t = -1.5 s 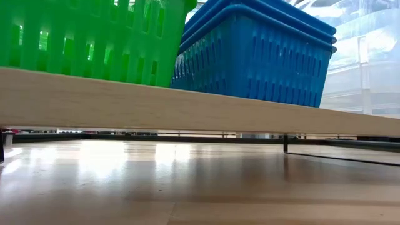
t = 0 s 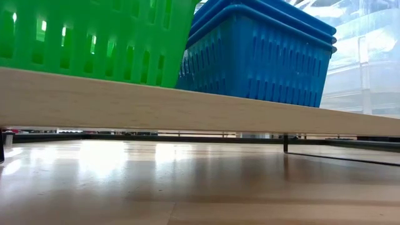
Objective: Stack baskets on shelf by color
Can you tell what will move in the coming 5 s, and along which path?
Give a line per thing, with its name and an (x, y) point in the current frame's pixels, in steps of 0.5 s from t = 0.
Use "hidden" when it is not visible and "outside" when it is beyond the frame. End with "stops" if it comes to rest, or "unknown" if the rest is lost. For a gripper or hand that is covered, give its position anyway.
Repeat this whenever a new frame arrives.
green slotted plastic basket: (95, 38) (94, 37) (93, 36) (92, 38) (92, 39) (104, 38) (115, 36) (118, 36) (118, 36) (109, 35) (102, 33)

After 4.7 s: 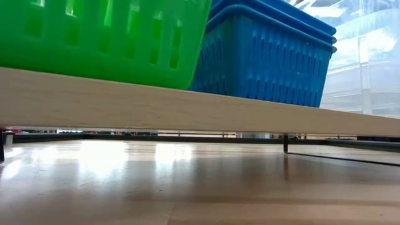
green slotted plastic basket: (103, 34) (102, 32) (101, 30) (100, 29) (100, 29) (95, 30) (87, 34) (90, 37) stops

